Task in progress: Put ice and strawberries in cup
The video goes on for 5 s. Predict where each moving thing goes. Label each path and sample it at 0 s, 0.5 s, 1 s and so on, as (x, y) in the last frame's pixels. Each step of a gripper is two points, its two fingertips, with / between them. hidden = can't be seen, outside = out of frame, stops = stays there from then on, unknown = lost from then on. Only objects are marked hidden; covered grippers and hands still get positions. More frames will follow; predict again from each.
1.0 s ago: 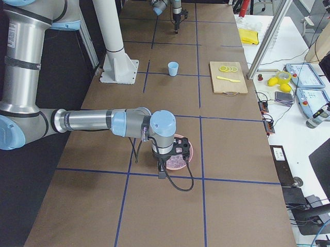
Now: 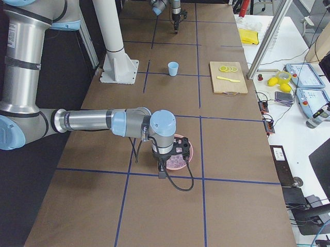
small red strawberry: (176, 32) (176, 30) (175, 27) (171, 22) (172, 28) (173, 35) (173, 47) (174, 55) hidden hidden hidden
robot's left gripper: (178, 35)/(177, 37) (178, 34)/(177, 36) (176, 30)/(175, 32) (173, 24)/(172, 26) (174, 26)/(173, 28) (173, 37)/(173, 39) (174, 49)/(174, 52) (173, 59)/(173, 61) (173, 61)/(173, 64) (173, 58)/(173, 65) (173, 56)/(173, 63)

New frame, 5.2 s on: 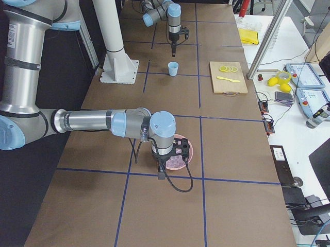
robot's left gripper: (174, 52)/(173, 59) (181, 33)/(178, 39) (189, 13)/(185, 18) (191, 0)/(187, 4) outside outside outside outside stops

